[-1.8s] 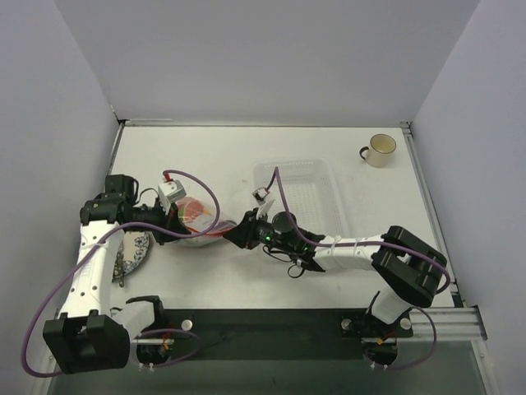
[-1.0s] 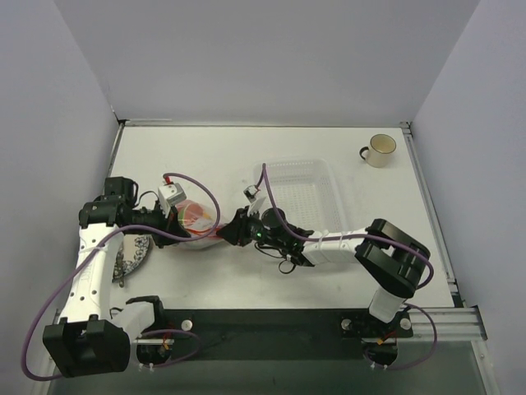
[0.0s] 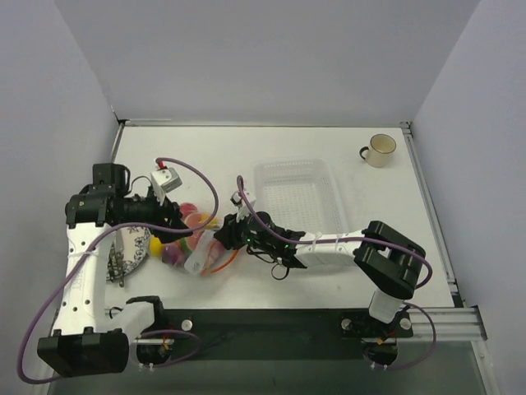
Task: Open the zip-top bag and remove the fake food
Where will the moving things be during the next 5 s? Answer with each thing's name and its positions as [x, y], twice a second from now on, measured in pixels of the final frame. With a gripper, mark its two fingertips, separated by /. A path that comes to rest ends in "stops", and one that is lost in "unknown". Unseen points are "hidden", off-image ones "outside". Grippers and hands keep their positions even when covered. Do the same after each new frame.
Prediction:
clear zip-top bag with orange zipper: [194, 242] [192, 251] [195, 251] stops
toy watermelon slice: [196, 239] [194, 244] [194, 244] [196, 244] [196, 245] [196, 247] [201, 252] stops
purple toy onion: [172, 254] [173, 262] [173, 261] [175, 260] [175, 261] stops
yellow toy mango: [159, 243] [160, 248] [161, 249] [161, 249] [161, 249] [161, 251] [161, 253] stops
red toy apple: [187, 213] [181, 219] [182, 219] [183, 220] [184, 221] stops
robot's left gripper: [182, 216]/[193, 233] [162, 227]/[172, 231] [166, 230]/[173, 234] [173, 231]/[174, 232] [174, 232]/[175, 232] [174, 234]/[174, 234] [174, 236]/[175, 236] stops
robot's right gripper: [214, 235]/[219, 233] [219, 253]/[228, 247] [234, 255]/[241, 250] [235, 259]/[241, 255] [223, 260]/[231, 253] [211, 257]/[224, 246] [228, 258]/[241, 247] [244, 266]/[249, 261] [229, 266]/[235, 260] [214, 267]/[227, 255] [217, 262]/[231, 252]

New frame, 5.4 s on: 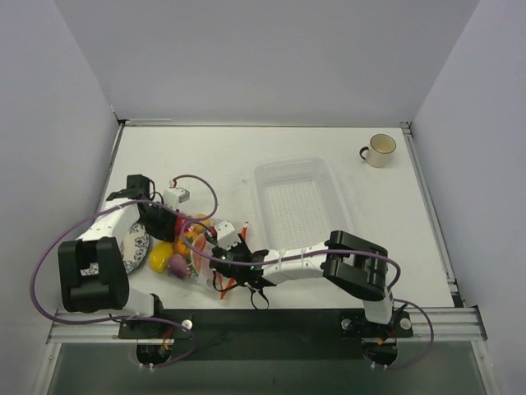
clear zip-top bag with orange zipper: [197, 254] [200, 245] [231, 242] [233, 243] [232, 243] [226, 243] [230, 247] [231, 248] [228, 247] [218, 244] [212, 245]
purple toy eggplant: hidden [225, 237] [274, 221] [302, 209] [291, 220] [277, 218] [275, 220] [274, 225] [272, 225] [269, 231] [269, 233]
toy watermelon slice: [201, 254] [204, 247] [235, 240] [238, 241] [240, 243] [235, 244] [240, 249] [242, 250] [239, 250] [230, 249] [221, 247]
dark toy grape bunch: hidden hidden [249, 228] [251, 229] [254, 231] hidden hidden hidden hidden [236, 234] [230, 231]
red-orange toy tomato: [187, 244] [192, 237] [229, 231] [230, 231] [230, 231] [227, 231] [231, 234] [231, 234] [229, 234] [219, 233] [211, 232]
small yellow-orange toy fruit: [201, 223] [207, 219] [240, 213] [243, 214] [243, 214] [240, 214] [242, 217] [243, 218] [242, 217] [232, 217] [223, 215]
purple toy onion: [178, 265] [182, 258] [218, 254] [220, 253] [219, 252] [215, 253] [218, 257] [219, 258] [215, 257] [207, 257] [200, 256]
yellow toy mango: [161, 256] [168, 245] [204, 240] [205, 239] [205, 239] [200, 238] [205, 242] [205, 244] [201, 244] [192, 244] [184, 242]
red toy apple: [182, 225] [188, 217] [220, 212] [222, 213] [222, 213] [220, 212] [222, 215] [223, 216] [222, 215] [210, 214] [201, 213]
clear plastic basket: [303, 207] [303, 207] [303, 207] [303, 207] [303, 209] [300, 215] [298, 222] [299, 224] [299, 225] [296, 231] [294, 233]
robot's left gripper: [173, 240]/[174, 240] [172, 219]/[173, 219] [176, 218]/[177, 218] [201, 229]/[206, 232] [208, 222]/[213, 225] [189, 221]/[194, 224] [180, 225]/[199, 233] [186, 219]/[203, 227] [202, 227]/[212, 232] [198, 224]/[201, 225] [181, 223]/[182, 224]
robot's right gripper: [230, 259]/[238, 254] [239, 251]/[245, 246] [279, 238]/[286, 234] [308, 218]/[320, 215] [294, 228]/[312, 221] [270, 251]/[282, 243] [262, 253]/[273, 246] [278, 254]/[289, 248] [267, 260]/[278, 254] [260, 265]/[271, 259] [280, 261]/[287, 257]

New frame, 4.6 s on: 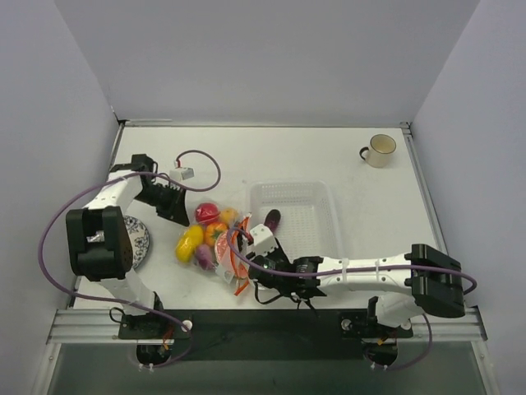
clear zip-top bag with orange zipper: [215, 244] [210, 245] [207, 244] [208, 244] [207, 243] [203, 243] [202, 244] [200, 244] [197, 245] stops
purple toy eggplant: [268, 232] [269, 234] [268, 233] [276, 226] [285, 221] stops
toy watermelon slice: [227, 249] [219, 247] [216, 247] [215, 247] [215, 249] [213, 251] [212, 252] [213, 254] [211, 259] [255, 237] hidden
dark toy grape bunch: [236, 234] [228, 230] [225, 229] [225, 228] [223, 227] [221, 226] [222, 228] hidden hidden [215, 249] [217, 248]
red-orange toy tomato: [216, 233] [209, 231] [206, 230] [206, 230] [203, 231] [199, 233] [203, 234] [202, 234] stops
small yellow-orange toy fruit: [228, 216] [220, 214] [218, 212] [218, 212] [215, 213] [209, 215] [213, 216] [212, 216] [210, 219] stops
purple toy onion: [205, 257] [198, 256] [194, 254] [194, 253] [193, 255] [191, 257] [192, 255] [191, 256] [188, 257] stops
yellow toy mango: [189, 244] [182, 242] [178, 239] [178, 238] [177, 241] [174, 248] stops
red toy apple: [207, 214] [198, 212] [195, 209] [195, 208] [192, 210] [187, 217] stops
clear plastic basket: [295, 233] [294, 234] [294, 234] [304, 226] [314, 219] stops
robot's left gripper: [188, 224]/[190, 224] [181, 224]/[181, 224] [178, 220]/[178, 220] [177, 220]/[177, 220] [178, 221]/[178, 221] [168, 233]/[168, 233] [178, 232]/[178, 232] [178, 233]/[178, 233] stops
robot's right gripper: [262, 265]/[271, 259] [285, 256]/[296, 251] [249, 256]/[265, 245] [263, 248]/[278, 240] [252, 248]/[266, 238] [247, 267]/[257, 257] [227, 272]/[239, 258] [222, 276]/[230, 266] [215, 277]/[215, 276] [258, 248]/[259, 247] [300, 220]/[325, 215]

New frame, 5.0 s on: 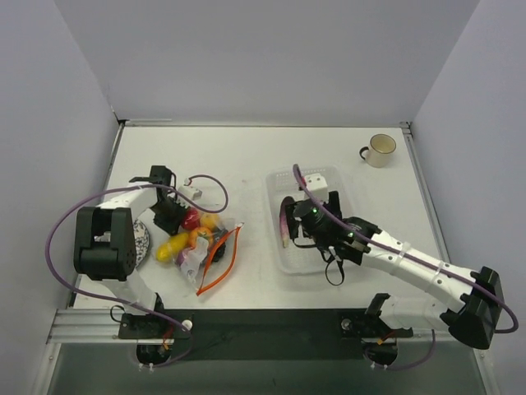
clear zip-top bag with orange zipper: [199, 249] [200, 248] [199, 245] [197, 242] [204, 244] [214, 246] [220, 250] [208, 246] stops
toy watermelon slice: hidden [300, 211] [300, 212] [299, 212] hidden hidden [304, 206] [309, 204] stops
dark toy grape bunch: [217, 248] hidden hidden hidden hidden [273, 224] [305, 239] [313, 239] stops
red-orange toy tomato: [201, 238] [200, 237] [198, 235] [196, 233] [206, 236] [220, 241] [224, 245] [220, 250] hidden hidden hidden
small yellow-orange toy fruit: [210, 221] [211, 221] [213, 221] hidden hidden [224, 220] [235, 228] [225, 227] stops
purple toy onion: [186, 258] [188, 258] [189, 258] [189, 257] [195, 256] [203, 256] [205, 258] [195, 254] stops
yellow toy mango: [173, 247] [173, 248] [174, 248] [174, 248] [178, 246] [185, 243] [190, 242] [182, 241] [182, 239] [183, 241] [185, 244]
red toy apple: [190, 219] [192, 219] [193, 218] [193, 217] [197, 216] [203, 214] [214, 218] [207, 217] stops
robot's left gripper: [175, 237]/[175, 237] [176, 237]/[176, 237] [176, 237]/[176, 237] [176, 237]/[176, 237] [175, 237]/[175, 237] [185, 227]/[185, 227] [188, 228]/[188, 228] [183, 230]/[183, 230] [184, 230]/[184, 230] [185, 230]/[185, 230] [191, 236]/[191, 236]
robot's right gripper: [296, 221]/[322, 215] [232, 261]/[248, 244] [210, 258]/[224, 242] [211, 247]/[215, 243] [225, 252]/[226, 251] [284, 216]/[286, 215] [297, 222]/[321, 214] [244, 257]/[258, 245] [212, 266]/[225, 252] [208, 263]/[226, 243] [211, 256]/[227, 241]

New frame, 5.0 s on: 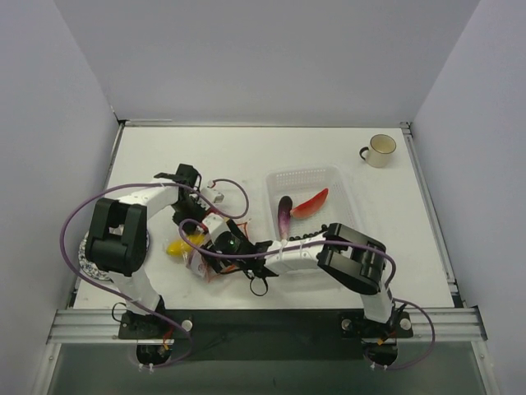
red-orange toy tomato: hidden [258, 226] [312, 209] [326, 211] stops
small yellow-orange toy fruit: [224, 225] [221, 229] [223, 230] [226, 230] [226, 230] hidden hidden hidden [247, 221] hidden [308, 215]
robot's left gripper: [191, 236]/[191, 236] [184, 230]/[184, 230] stops
robot's right gripper: [211, 256]/[226, 241] [239, 243]/[258, 228] [302, 223]/[332, 218] [240, 263]/[264, 241] [219, 268]/[237, 247] [216, 252]/[237, 232] [208, 237]/[228, 218] [221, 242]/[233, 231] [271, 216]/[289, 209] [280, 222]/[310, 214] [234, 251]/[259, 231]

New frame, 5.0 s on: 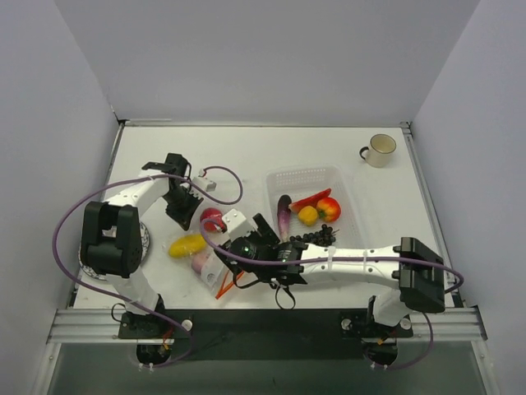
clear zip-top bag with orange zipper: [212, 249] [213, 250] [211, 251] [209, 251] [203, 252] [198, 253] [202, 254] [211, 258] [217, 261] stops
purple toy onion: [201, 263] [202, 265] [201, 263] [200, 267] [194, 274] [188, 278] hidden hidden hidden [322, 229] [322, 229]
yellow toy mango: [187, 245] [188, 248] [188, 247] [188, 246] [183, 245] [179, 245] [181, 247] [187, 249] [193, 247] [201, 248] [211, 258]
red toy apple: [211, 220] [210, 221] [212, 222] [214, 223] [213, 225] [212, 228] [211, 227] [217, 226] [225, 227] [227, 230] [224, 239]
robot's left gripper: [187, 229]/[187, 229] [186, 234]/[186, 234] [190, 236]/[190, 236] [192, 236]/[192, 236] [189, 236]/[189, 236] [189, 237]/[189, 237] [189, 239]/[189, 239] [190, 230]/[190, 230] [193, 235]/[193, 235] [200, 208]/[200, 208] [198, 219]/[198, 219]
robot's right gripper: [234, 254]/[258, 234] [226, 263]/[247, 242] [232, 270]/[249, 251] [216, 271]/[234, 252] [190, 284]/[208, 261] [182, 279]/[199, 255] [193, 271]/[206, 255] [246, 236]/[266, 223] [303, 218]/[335, 217] [263, 251]/[291, 235] [258, 258]/[284, 241]

